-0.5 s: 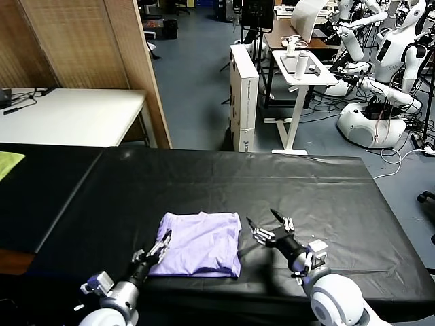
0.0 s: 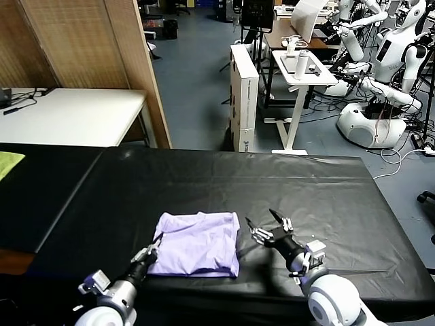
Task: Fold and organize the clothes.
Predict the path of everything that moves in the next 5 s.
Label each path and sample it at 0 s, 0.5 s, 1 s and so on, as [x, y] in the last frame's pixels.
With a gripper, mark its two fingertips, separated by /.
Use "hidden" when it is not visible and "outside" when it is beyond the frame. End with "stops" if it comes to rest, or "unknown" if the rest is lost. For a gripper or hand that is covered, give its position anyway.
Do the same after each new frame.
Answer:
folded purple shirt: [196, 246] [163, 236] [131, 225] [113, 219] [151, 225] [167, 228] [170, 228] [188, 228] [213, 225] stops
robot's left gripper: [163, 235]/[168, 232] [142, 220]/[144, 219] [84, 204]/[86, 203] [92, 192]/[95, 192] [192, 213]/[194, 212] [182, 210]/[205, 209] [164, 210]/[189, 208] [132, 199]/[157, 194] [117, 200]/[142, 195] [113, 202]/[139, 198] [100, 210]/[130, 209]
robot's right gripper: [270, 207]/[245, 215] [274, 210]/[249, 217] [274, 211]/[249, 217] [273, 215]/[249, 221] [273, 220]/[248, 226] [251, 222]/[228, 225] [216, 228]/[192, 231] [214, 228]/[211, 229] [251, 223]/[248, 224] [274, 208]/[250, 215] [309, 198]/[280, 205]

